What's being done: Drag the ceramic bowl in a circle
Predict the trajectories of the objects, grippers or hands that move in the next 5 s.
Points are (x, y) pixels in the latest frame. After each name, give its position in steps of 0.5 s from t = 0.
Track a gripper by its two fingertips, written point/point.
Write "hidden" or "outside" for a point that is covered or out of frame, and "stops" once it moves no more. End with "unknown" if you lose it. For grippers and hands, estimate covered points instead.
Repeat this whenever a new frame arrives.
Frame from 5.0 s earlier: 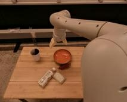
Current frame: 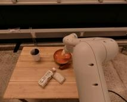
orange ceramic bowl: (63, 57) (61, 57) (60, 58) stops
robot's right gripper: (62, 55)/(71, 54) (65, 55)/(68, 55) (66, 56)/(69, 55) (66, 57)/(69, 57) (65, 56)/(72, 55) (63, 54)/(75, 52) (62, 55)/(72, 53) (60, 57)/(70, 54) (61, 58)/(68, 56) (65, 58)/(66, 57) (66, 56)/(66, 56)

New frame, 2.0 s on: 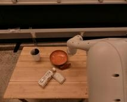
orange ceramic bowl: (59, 58) (59, 58) (59, 58) (59, 58) (59, 58) (58, 59) (59, 59) (61, 59) (62, 59) (64, 59) (66, 60)
small dark red item: (65, 66) (65, 66) (65, 66) (65, 66) (65, 66) (65, 67) (65, 67) (65, 67) (65, 68) (68, 69) (70, 70)
robot's right gripper: (65, 56)/(72, 55) (63, 54)/(75, 52) (62, 55)/(72, 53) (60, 57)/(70, 54) (61, 58)/(68, 56) (65, 58)/(66, 57) (66, 56)/(66, 56) (67, 56)/(68, 56) (69, 57)/(70, 56) (72, 56)/(72, 56) (72, 56)/(73, 56)

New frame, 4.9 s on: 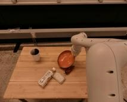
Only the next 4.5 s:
orange ceramic bowl: (66, 60) (67, 61) (67, 62) (66, 61) (65, 61) (64, 60) (63, 61) (64, 61) (65, 60) (66, 58)
robot's right gripper: (73, 56)/(73, 56) (74, 57)/(75, 57) (73, 58)/(74, 58) (73, 57)/(73, 56) (71, 56)/(72, 56) (71, 56)/(71, 55) (69, 56)/(70, 56) (70, 56)/(70, 56) (71, 56)/(72, 55) (72, 53)/(73, 53)

